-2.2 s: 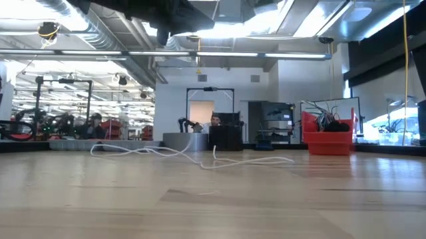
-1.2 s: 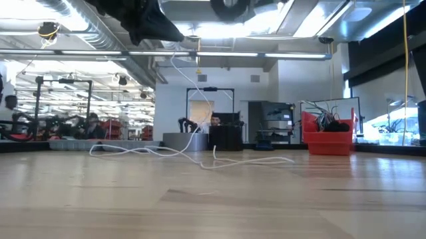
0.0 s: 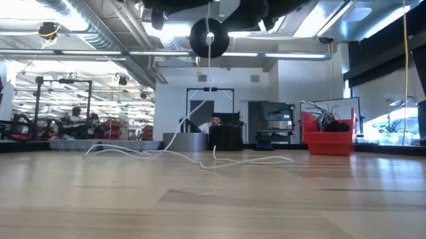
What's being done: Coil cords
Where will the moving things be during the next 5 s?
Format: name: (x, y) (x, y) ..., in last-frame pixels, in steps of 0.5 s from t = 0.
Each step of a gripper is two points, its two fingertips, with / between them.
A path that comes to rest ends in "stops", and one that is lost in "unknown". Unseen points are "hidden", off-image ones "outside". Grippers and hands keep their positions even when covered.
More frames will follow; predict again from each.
white cord: (176, 136) (186, 136) (187, 135) (177, 134) (175, 133) (182, 134) (180, 137) (173, 138) (173, 136) (174, 134) (174, 132)
black spool: (209, 38) (202, 11) hidden hidden hidden hidden hidden (202, 29) (194, 55) (187, 45) (188, 23)
robot's left gripper: outside (218, 19)/(218, 19) (219, 20)/(219, 20) (219, 21)/(219, 21) (219, 22)/(219, 22) (216, 29)/(216, 29) (185, 46)/(185, 46) (175, 29)/(175, 29) (178, 19)/(178, 19) (193, 14)/(194, 14) (194, 13)/(194, 13)
robot's right gripper: (218, 24)/(218, 24) (212, 0)/(212, 0) outside outside outside outside outside (209, 22)/(209, 22) (203, 45)/(203, 45) (196, 35)/(196, 35) (199, 11)/(199, 12)

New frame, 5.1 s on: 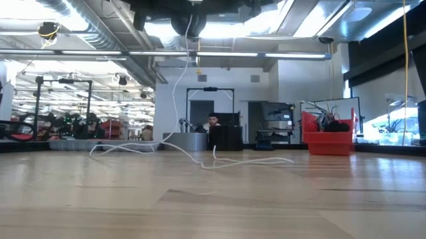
white cord: (174, 131) (179, 128) (188, 122) (197, 121) (206, 128) (200, 126) (196, 125) (198, 127) (201, 129) stops
black spool: (188, 19) (184, 4) hidden hidden hidden (215, 1) (205, 31) (198, 35) (191, 38) (186, 27) (184, 10)
robot's left gripper: (194, 12)/(194, 12) (200, 19)/(200, 19) (201, 21)/(201, 21) (201, 21)/(201, 21) (186, 34)/(186, 34) (165, 20)/(165, 20) (166, 10)/(166, 10) (167, 7)/(167, 6) (187, 0)/(187, 0) (198, 11)/(198, 11) (198, 11)/(198, 11)
robot's right gripper: (200, 5)/(200, 6) outside outside outside outside outside (212, 18)/(212, 18) (205, 35)/(205, 35) (201, 26)/(201, 26) (199, 18)/(199, 18) outside

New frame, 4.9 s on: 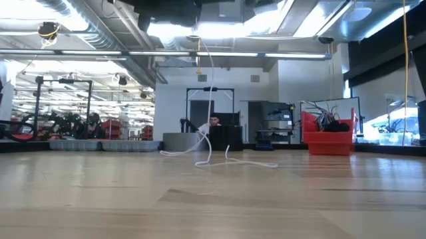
white cord: (205, 131) (197, 126) (189, 122) (188, 124) (187, 125) (187, 123) (189, 120) (195, 118) (201, 117) (188, 113) (190, 113)
black spool: (184, 10) hidden hidden hidden hidden (206, 22) (185, 44) hidden hidden hidden hidden
robot's left gripper: (198, 12)/(198, 11) (198, 10)/(198, 10) (198, 13)/(198, 13) (197, 19)/(197, 19) (188, 33)/(188, 33) (178, 21)/(178, 21) (185, 12)/(185, 12) (193, 8)/(193, 8) (196, 16)/(196, 16) (195, 19)/(195, 19) (192, 29)/(192, 29)
robot's right gripper: outside outside outside outside outside (216, 20)/(216, 20) (195, 29)/(195, 29) (190, 1)/(191, 1) outside outside outside

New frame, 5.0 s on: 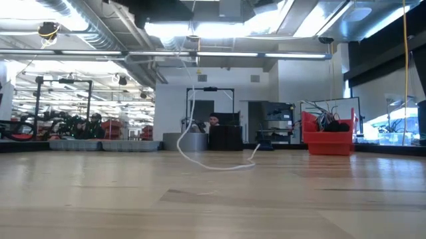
white cord: (191, 113) (179, 109) (175, 106) (172, 107) (170, 111) (173, 111) (178, 108) (188, 108) (193, 108) (195, 113) (201, 109)
black spool: hidden hidden (206, 22) (205, 33) (202, 25) (199, 32) (196, 50) (189, 42) (180, 14) hidden hidden
robot's left gripper: (193, 27)/(193, 27) (173, 34)/(173, 34) (168, 16)/(168, 16) (166, 22)/(166, 22) (162, 36)/(162, 36) (166, 21)/(166, 21) (175, 4)/(175, 4) (194, 13)/(194, 12) (195, 17)/(195, 17) (196, 14)/(196, 14) (193, 25)/(193, 25)
robot's right gripper: outside outside (213, 13)/(213, 13) (215, 16)/(215, 16) (208, 0)/(208, 0) (215, 20)/(215, 20) (207, 37)/(207, 37) (200, 29)/(200, 29) (188, 3)/(188, 3) outside outside

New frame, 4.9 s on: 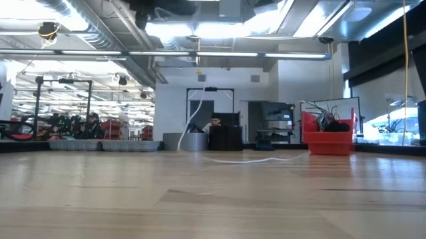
white cord: (198, 108) (189, 118) (200, 125) (218, 122) (221, 114) (223, 110) (214, 112) (176, 106) (166, 102) (178, 98) (195, 94)
black spool: hidden hidden (210, 1) hidden hidden hidden hidden hidden (210, 17) (196, 21) (190, 14)
robot's left gripper: (195, 19)/(195, 19) (191, 33)/(192, 33) (185, 47)/(186, 46) (202, 27)/(204, 17) (232, 23)/(234, 12) (241, 26)/(242, 16) (228, 45)/(229, 44) (179, 16)/(179, 15) outside outside (213, 24)/(214, 23)
robot's right gripper: outside outside outside outside outside outside outside outside (222, 10)/(222, 10) (204, 16)/(204, 16) (203, 2)/(203, 2)

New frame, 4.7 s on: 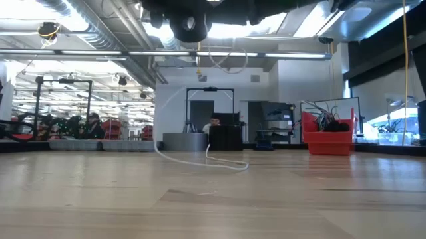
white cord: (183, 96) (203, 93) (276, 96) (230, 112) (247, 121) (264, 131) (273, 132) (279, 130) (283, 129) (289, 129) (273, 130)
black spool: (190, 23) (190, 8) hidden hidden hidden hidden hidden hidden hidden hidden hidden
robot's left gripper: (211, 9)/(211, 9) (214, 28)/(215, 28) (214, 34)/(214, 34) (208, 55)/(208, 55) (180, 94)/(180, 94) (179, 78)/(180, 77) (228, 11)/(230, 5) outside outside outside (231, 31)/(231, 31)
robot's right gripper: (203, 11)/(203, 11) outside outside outside outside outside outside outside outside outside outside

